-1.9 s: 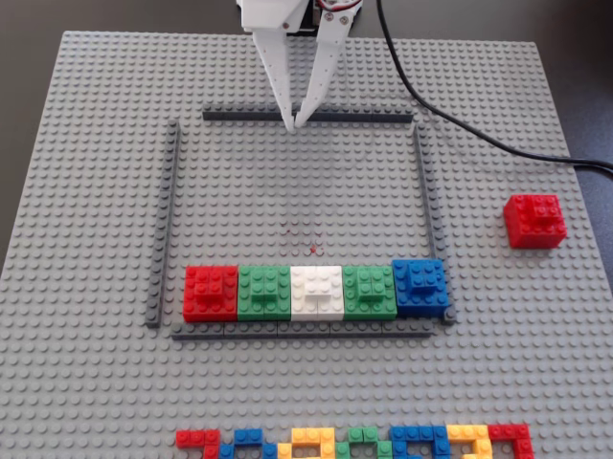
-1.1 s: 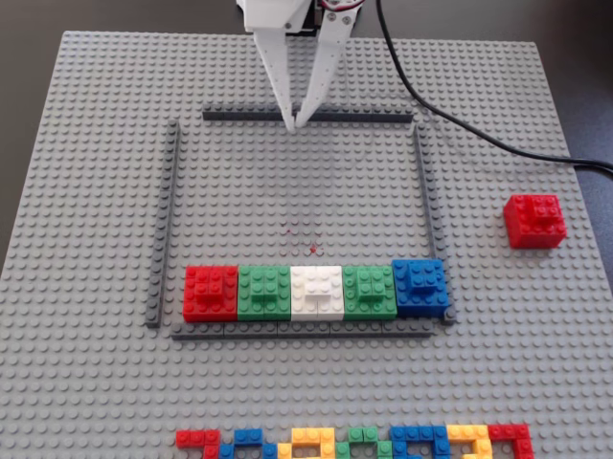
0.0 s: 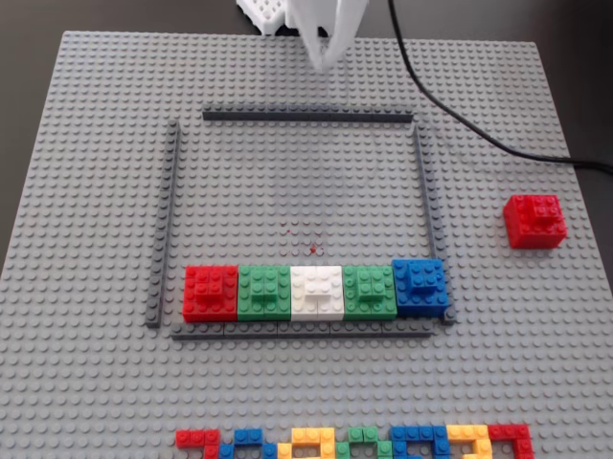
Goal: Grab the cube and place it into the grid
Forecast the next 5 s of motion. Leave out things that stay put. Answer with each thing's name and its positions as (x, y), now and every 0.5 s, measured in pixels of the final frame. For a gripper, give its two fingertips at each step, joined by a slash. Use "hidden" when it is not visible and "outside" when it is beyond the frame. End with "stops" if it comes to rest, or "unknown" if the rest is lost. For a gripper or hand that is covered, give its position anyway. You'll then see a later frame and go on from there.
red toy brick cube: (534, 221) (534, 221) (534, 221) (534, 221) (534, 221) (534, 221) (534, 221) (534, 221) (533, 221) (529, 208) (479, 194)
white robot gripper: (318, 69)/(326, 66) (372, 24)/(380, 19) (424, 80)/(451, 75) (476, 136)/(523, 131) (528, 192)/(594, 186) (526, 203)/(591, 197) (525, 214)/(587, 207) (524, 219)/(569, 212) (526, 219)/(557, 213) (522, 206)/(555, 200) (471, 188)/(504, 181)

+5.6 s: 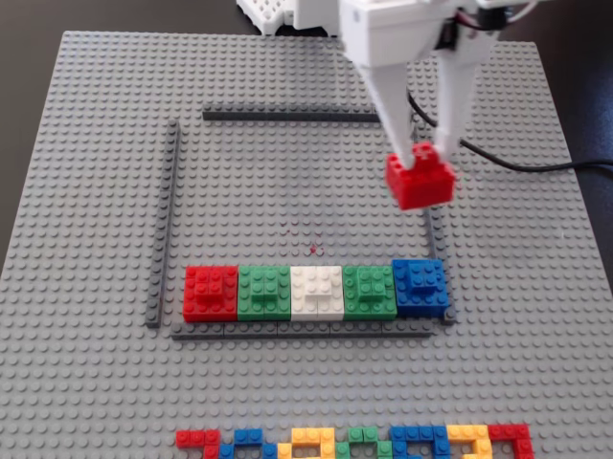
red toy brick cube: (420, 177) (396, 175) (401, 200) (399, 230) (399, 239) (405, 239) (410, 240) stops
white robot gripper: (409, 166)/(443, 159) (383, 165)/(418, 159) (389, 192)/(421, 186) (386, 223)/(418, 217) (386, 236)/(419, 231) (392, 236)/(425, 231) (397, 239)/(430, 234) (398, 247)/(431, 242) (397, 249)/(437, 242) (398, 250)/(454, 241) (398, 233)/(452, 225)

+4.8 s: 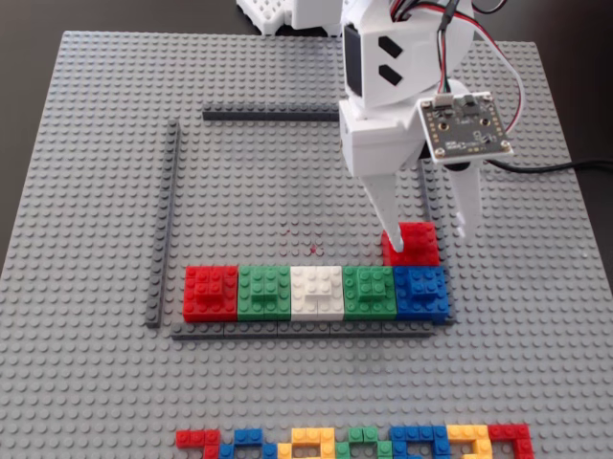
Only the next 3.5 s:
white robot gripper: (398, 251)/(465, 240) (398, 206)/(433, 204) (366, 119)/(374, 111) (323, 115)/(331, 110) (303, 121)/(311, 117) (298, 133)/(306, 129) stops

